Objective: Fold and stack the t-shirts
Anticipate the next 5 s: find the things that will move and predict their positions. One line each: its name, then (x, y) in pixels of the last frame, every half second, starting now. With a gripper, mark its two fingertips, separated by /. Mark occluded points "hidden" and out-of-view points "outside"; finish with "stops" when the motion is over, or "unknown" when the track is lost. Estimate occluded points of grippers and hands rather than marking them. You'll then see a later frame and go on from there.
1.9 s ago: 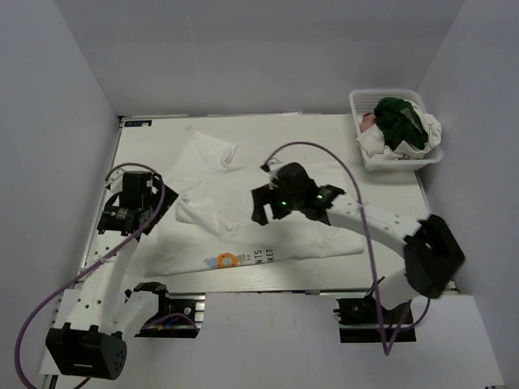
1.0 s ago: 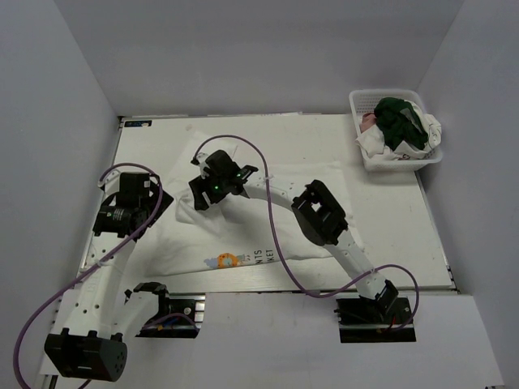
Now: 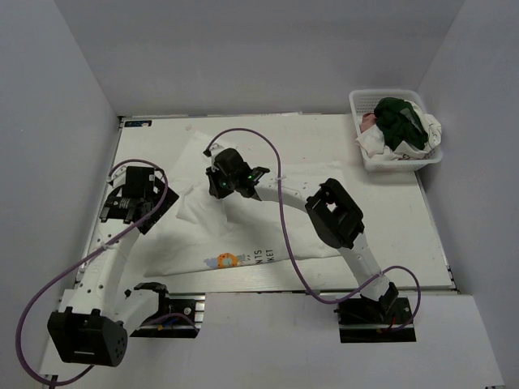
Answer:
white printed t-shirt: (249, 208) (249, 208) (249, 208) (249, 208) (249, 208) (249, 208) (249, 208) (249, 209) (251, 217) (252, 228) (253, 230)
robot's left gripper: (153, 221)/(173, 200) (157, 191)/(176, 171) (173, 141)/(196, 136) (185, 138)/(206, 135) (198, 133)/(203, 132) (201, 132)/(201, 132) (203, 134)/(203, 134) (198, 140)/(198, 140) (190, 167)/(190, 167) (173, 215)/(173, 215) (164, 255)/(185, 235)
robot's right gripper: (210, 192)/(211, 192) (211, 184)/(232, 176) (286, 148)/(310, 149) (311, 157)/(335, 162) (320, 161)/(343, 166) (320, 153)/(341, 162) (328, 159)/(344, 166) (336, 163)/(336, 163) (346, 174)/(346, 174) (354, 183)/(354, 183) (351, 205)/(374, 216)

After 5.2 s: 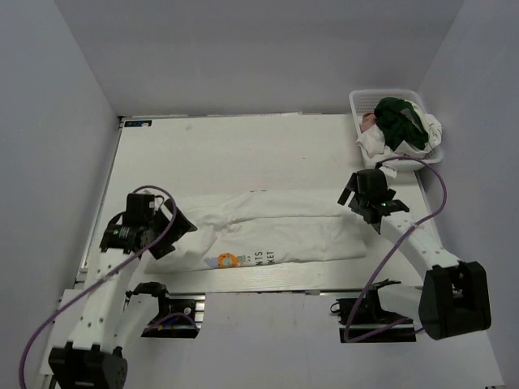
white printed t-shirt: (253, 230) (253, 230) (253, 230) (254, 231) (255, 232) (253, 229) (250, 225) (247, 222) stops
robot's left gripper: (175, 247)/(195, 228) (190, 219)/(206, 209) (218, 230)/(218, 230) (239, 240)/(258, 238) (218, 245)/(246, 244) (183, 233)/(208, 221) (179, 219)/(200, 206) (175, 205)/(195, 192) (173, 197)/(194, 183) (210, 226)/(231, 215) (242, 234)/(265, 231)
robot's right gripper: (345, 199)/(369, 209) (325, 197)/(348, 203) (326, 201)/(348, 208) (325, 203)/(347, 209) (324, 202)/(346, 208) (266, 216)/(285, 208) (222, 247)/(231, 228) (238, 268)/(245, 247) (245, 234)/(262, 218) (288, 205)/(312, 205) (290, 212)/(312, 212)

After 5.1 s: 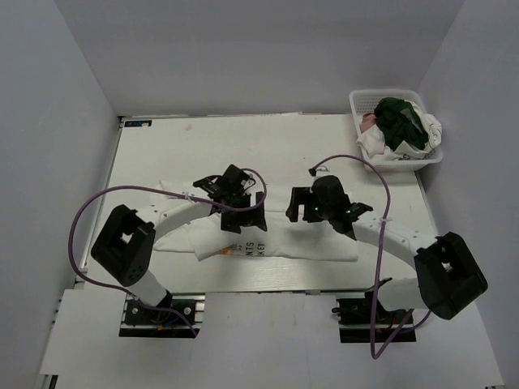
white printed t-shirt: (247, 221) (247, 221) (247, 221) (247, 221) (248, 219) (251, 209) (241, 196) stops
robot's left gripper: (241, 231)/(265, 228) (171, 212)/(195, 194) (167, 219)/(191, 201) (170, 219)/(194, 202) (178, 226)/(200, 211) (194, 198)/(215, 186) (244, 128)/(258, 116) (239, 130)/(252, 115) (223, 136)/(239, 123) (201, 176)/(221, 165) (200, 266)/(222, 253)
robot's right gripper: (286, 213)/(308, 211) (228, 219)/(244, 211) (230, 216)/(230, 216) (233, 211)/(233, 211) (248, 205)/(270, 199) (292, 206)/(314, 206) (229, 267)/(240, 251) (239, 277)/(246, 259) (251, 271)/(261, 252) (261, 236)/(281, 224) (269, 270)/(288, 260)

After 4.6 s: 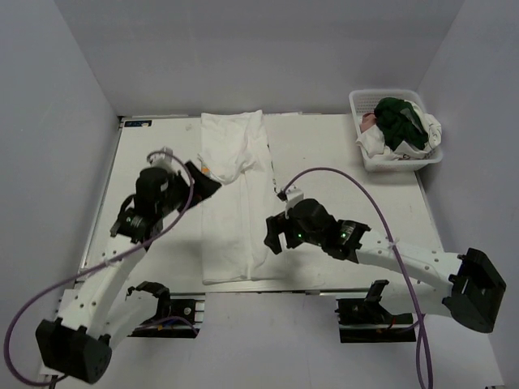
white printed t-shirt: (239, 198) (239, 198) (239, 197) (239, 195) (238, 177) (238, 168) (238, 165) stops
robot's left gripper: (200, 195)/(220, 184) (200, 273)/(222, 260) (207, 288)/(219, 280) (213, 275)/(213, 275) (214, 223)/(214, 223) (212, 179)/(212, 179) (204, 172)/(224, 162) (187, 194)/(209, 180) (176, 227)/(198, 210) (176, 230)/(197, 213) (191, 211)/(211, 196)
robot's right gripper: (265, 241)/(285, 230) (268, 272)/(287, 262) (268, 276)/(286, 268) (278, 270)/(278, 270) (268, 218)/(268, 218) (272, 175)/(272, 175) (260, 171)/(277, 168) (241, 191)/(260, 182) (223, 177)/(242, 169) (237, 143)/(258, 139) (266, 181)/(288, 181)

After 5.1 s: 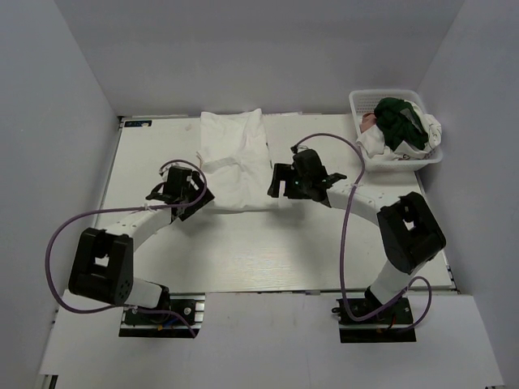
white printed t-shirt: (237, 163) (237, 163) (236, 174) (240, 190) (238, 185) (237, 170) (238, 154) (236, 150) (236, 149) (237, 160) (236, 203)
robot's left gripper: (194, 210)/(212, 197) (203, 211)/(207, 208) (203, 215)/(203, 215) (204, 204)/(204, 204) (203, 168)/(203, 168) (205, 145)/(205, 145) (210, 124)/(210, 124) (205, 132)/(218, 120) (193, 106)/(210, 94) (218, 165)/(234, 154) (203, 197)/(223, 186)
robot's right gripper: (268, 192)/(290, 193) (264, 204)/(280, 207) (275, 216)/(275, 216) (281, 211)/(281, 211) (273, 171)/(273, 171) (273, 150)/(273, 150) (271, 125)/(271, 125) (263, 123)/(277, 126) (249, 114)/(264, 113) (249, 160)/(262, 166) (256, 211)/(272, 211)

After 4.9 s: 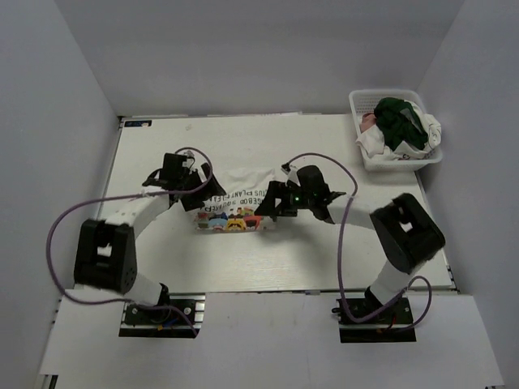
white printed t-shirt: (236, 203) (236, 204) (236, 204) (235, 205) (236, 204) (234, 203) (212, 183) (172, 159) (148, 152) stops
robot's left gripper: (205, 203)/(224, 192) (228, 196)/(246, 190) (227, 218)/(247, 213) (185, 196)/(209, 184) (183, 211)/(206, 198) (194, 209)/(207, 204) (187, 178)/(188, 177) (139, 149)/(140, 148) (116, 151)/(120, 150) (103, 140)/(126, 128) (209, 199)/(234, 193)
robot's right gripper: (255, 212)/(271, 212) (244, 177)/(260, 179) (242, 177)/(258, 181) (225, 206)/(238, 203) (231, 215)/(244, 211) (246, 204)/(261, 195) (252, 201)/(268, 192) (255, 196)/(270, 188) (257, 189)/(273, 183) (261, 186)/(277, 180) (296, 202)/(318, 202)

